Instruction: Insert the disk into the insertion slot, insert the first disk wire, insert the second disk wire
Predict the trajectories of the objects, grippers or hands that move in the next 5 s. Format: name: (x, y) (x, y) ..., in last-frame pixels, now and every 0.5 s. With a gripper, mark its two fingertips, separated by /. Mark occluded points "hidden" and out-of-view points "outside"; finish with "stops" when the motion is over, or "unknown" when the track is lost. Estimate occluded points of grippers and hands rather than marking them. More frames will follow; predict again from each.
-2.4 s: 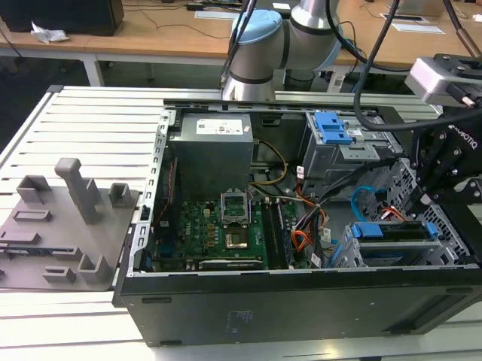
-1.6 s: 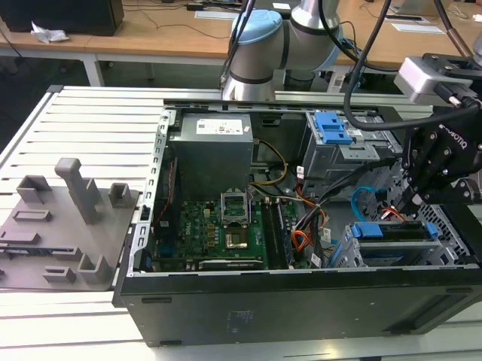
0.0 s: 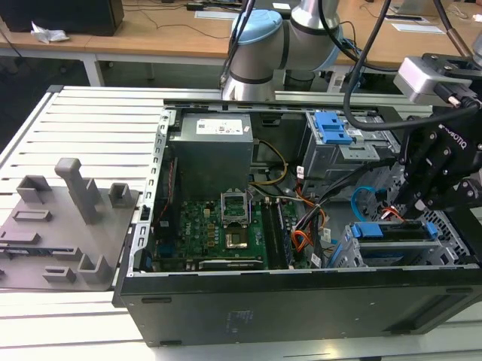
gripper: (399, 204)/(404, 214) (397, 200)/(406, 216) (396, 194)/(405, 210) (395, 191)/(404, 206) (389, 189)/(397, 204) (382, 187)/(390, 202) (378, 188)/(387, 203) (371, 190)/(380, 205) (374, 196)/(376, 200) stops

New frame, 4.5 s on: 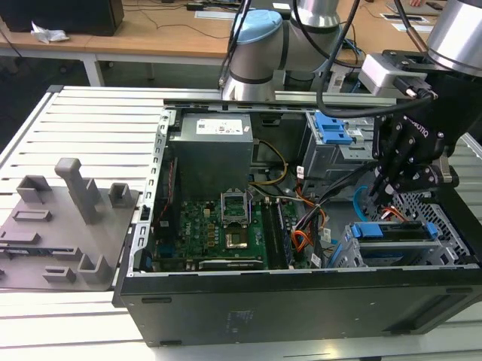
blue SATA data cable: (362, 199) (363, 199) (363, 199) (364, 199) (364, 201) (365, 202) (366, 203) (367, 204) (368, 205) stops
gripper: (374, 196)/(376, 200) (377, 197)/(379, 200) (377, 198)/(380, 202) (378, 199)/(380, 203) (379, 202)/(381, 206) (380, 205)/(382, 209) (381, 208)/(383, 212) (381, 210)/(383, 214) (384, 211)/(386, 214) (386, 211)/(388, 215) (388, 212)/(390, 216)

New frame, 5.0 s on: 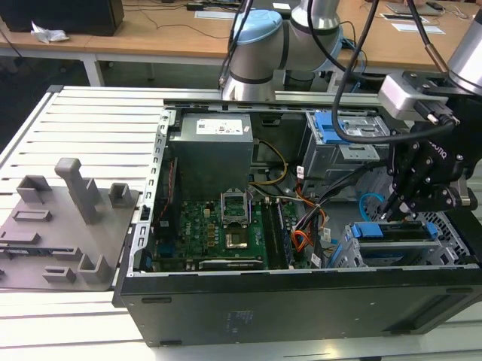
gripper: (388, 212)/(390, 216) (387, 215)/(390, 219) (387, 216)/(389, 220) (388, 217)/(390, 221) (390, 218)/(392, 222) (391, 217)/(393, 221) stops

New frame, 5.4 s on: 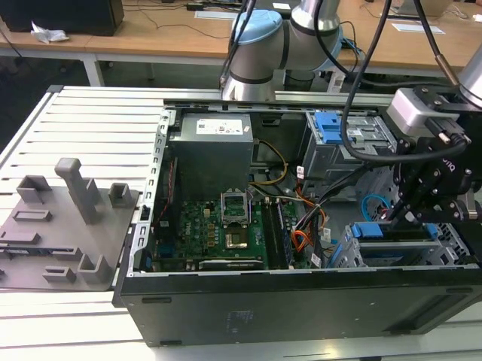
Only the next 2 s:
gripper: (393, 220)/(395, 224) (392, 223)/(395, 227) (393, 219)/(398, 227) (401, 209)/(405, 216) (403, 206)/(404, 207)

